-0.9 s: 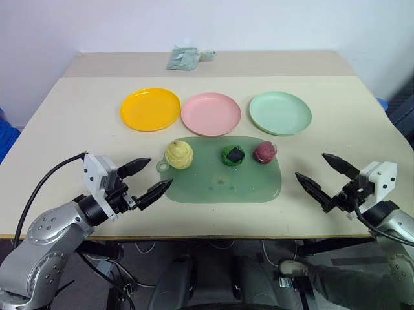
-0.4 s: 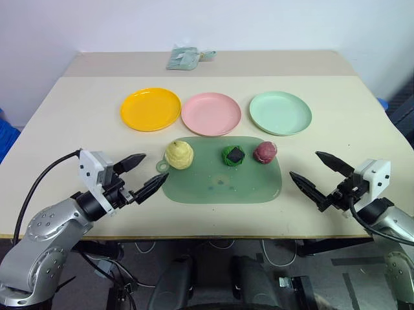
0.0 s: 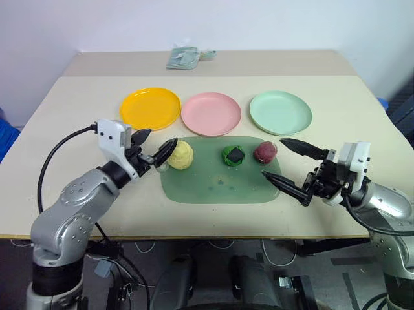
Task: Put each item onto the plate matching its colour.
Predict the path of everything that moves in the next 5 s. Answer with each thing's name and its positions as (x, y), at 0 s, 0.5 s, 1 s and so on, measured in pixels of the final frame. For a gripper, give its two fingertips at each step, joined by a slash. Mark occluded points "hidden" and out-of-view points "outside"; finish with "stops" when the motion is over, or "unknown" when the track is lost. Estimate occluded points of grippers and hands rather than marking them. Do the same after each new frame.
yellow pear: (179, 155) (179, 154) (171, 140) (136, 108) (135, 110) (135, 111) (134, 111) (133, 111) (127, 113) stops
green vegetable with black patch: (233, 156) (233, 156) (233, 156) (233, 156) (232, 155) (232, 155) (232, 155) (235, 144) (267, 92) (270, 101) (272, 111)
left gripper: (151, 129)/(178, 138) (171, 139)/(195, 145) (162, 129)/(180, 130) (129, 99)/(143, 97) (141, 126)/(158, 140) (151, 151)/(169, 177) (158, 158)/(176, 187) (154, 159)/(172, 187) (155, 146)/(177, 172) (161, 142)/(183, 168) (168, 138)/(188, 165)
right gripper: (279, 139)/(261, 171) (268, 137)/(253, 171) (266, 131)/(249, 166) (263, 122)/(246, 153) (246, 128)/(233, 158) (231, 135)/(224, 165) (227, 141)/(223, 168) (232, 133)/(229, 152) (262, 87)/(257, 98) (263, 106)/(255, 120) (264, 125)/(253, 142)

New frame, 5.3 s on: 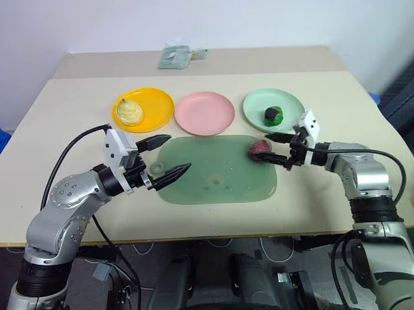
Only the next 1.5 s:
reddish-purple round fruit: (260, 151) (253, 140) (234, 117) (220, 118)
left gripper: (171, 136)/(191, 163) (167, 142)/(187, 168) (154, 142)/(178, 166) (142, 141)/(170, 161)
right gripper: (265, 136)/(252, 154) (255, 135)/(243, 149) (235, 113)/(225, 125) (216, 108)/(208, 117)

